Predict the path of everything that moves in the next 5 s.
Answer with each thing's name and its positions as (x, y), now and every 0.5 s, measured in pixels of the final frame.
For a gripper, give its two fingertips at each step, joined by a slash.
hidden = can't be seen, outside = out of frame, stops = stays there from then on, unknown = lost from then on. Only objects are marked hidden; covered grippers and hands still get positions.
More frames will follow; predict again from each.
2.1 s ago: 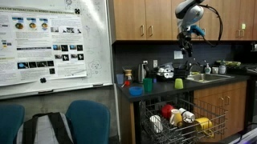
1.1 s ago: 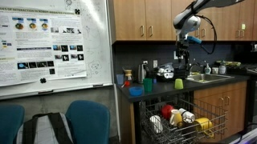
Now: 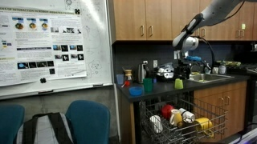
gripper: (188, 80)/(182, 80) (189, 86)/(183, 87) (190, 88)/(184, 89) (190, 89)/(183, 89) (185, 92)/(179, 92) (183, 95)/(176, 95) (181, 98)/(174, 98) (182, 102)/(174, 102) (180, 105)/(173, 105) (178, 106)/(171, 107) (176, 107)/(169, 107)

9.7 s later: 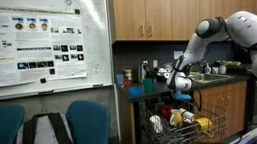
red mug: (167, 113) (167, 113) (166, 114) (166, 114) (167, 114) (166, 114) (165, 114) (165, 115) (165, 115) (165, 115) (162, 115)
gripper: (176, 110)/(167, 110) (174, 110)/(166, 110) (173, 110)/(165, 110) (173, 110)/(165, 110) (174, 109)/(166, 110) (174, 110)/(166, 110) (171, 111)/(166, 111) (171, 111)/(166, 111) (170, 110)/(166, 110) (169, 110)/(166, 110) (161, 109)/(161, 109)

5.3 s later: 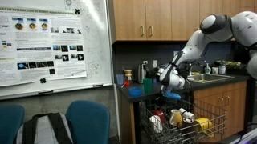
gripper: (158, 110)/(158, 110) (160, 111)/(157, 110) (167, 110)/(160, 110) (167, 111)/(159, 111) (166, 111)/(158, 111) (163, 112)/(156, 111) (162, 112)/(155, 112) (162, 112)/(155, 112) (165, 114)/(158, 113) stops

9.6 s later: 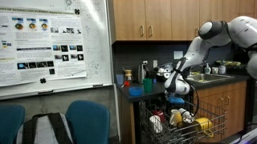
gripper: (166, 111)/(158, 111) (166, 112)/(158, 111) (167, 112)/(159, 111) (167, 113)/(158, 111) (166, 113)/(157, 111) (165, 114)/(156, 111) (163, 115)/(155, 112) (161, 116)/(156, 114) (160, 114)/(157, 113) (156, 109)/(156, 109) (156, 108)/(155, 108)

